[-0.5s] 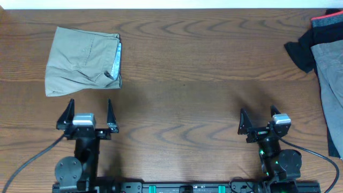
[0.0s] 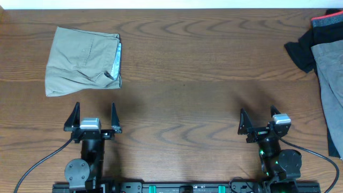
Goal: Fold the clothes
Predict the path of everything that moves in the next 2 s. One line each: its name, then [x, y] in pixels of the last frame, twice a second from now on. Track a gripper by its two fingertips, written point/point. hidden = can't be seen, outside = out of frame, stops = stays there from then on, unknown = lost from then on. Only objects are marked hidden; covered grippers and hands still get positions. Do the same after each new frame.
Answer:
robot's left gripper: [80, 102]/[113, 103] [86, 104]/[116, 105] [89, 107]/[119, 107] stops

